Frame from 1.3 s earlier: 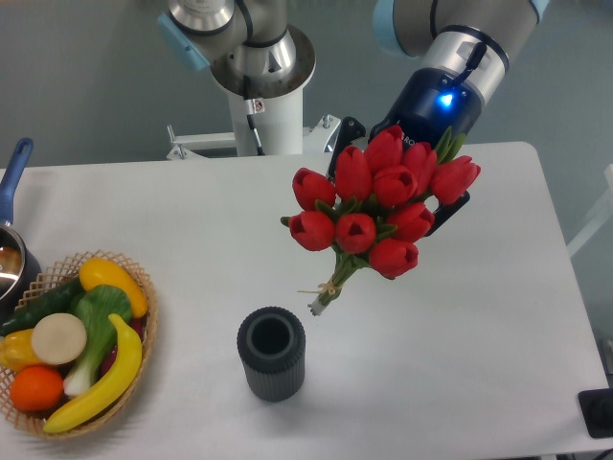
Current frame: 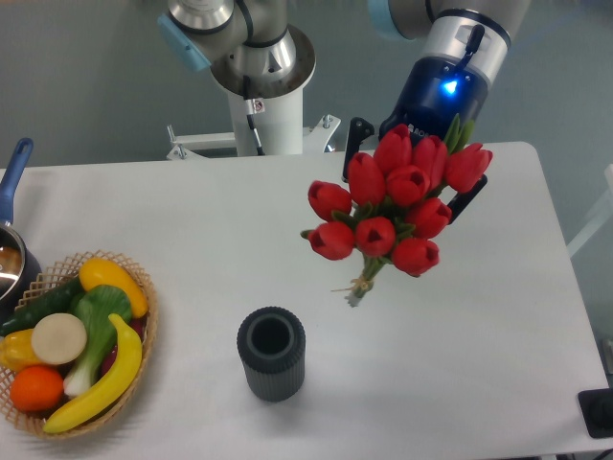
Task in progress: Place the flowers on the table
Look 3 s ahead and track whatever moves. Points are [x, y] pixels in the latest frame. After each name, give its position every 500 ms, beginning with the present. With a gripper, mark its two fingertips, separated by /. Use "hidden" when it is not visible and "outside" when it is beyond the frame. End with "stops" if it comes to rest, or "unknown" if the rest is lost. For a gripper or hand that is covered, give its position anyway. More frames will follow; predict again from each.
red tulip bouquet: [396, 206] [426, 204] [443, 208] [440, 241] [432, 316] [435, 328] [438, 337]
gripper: [400, 256]/[352, 234] [439, 242]/[388, 231] [473, 225]/[422, 225] [468, 237]/[427, 236] [472, 250]/[435, 249] [464, 262]/[430, 259] [492, 264]/[436, 254]

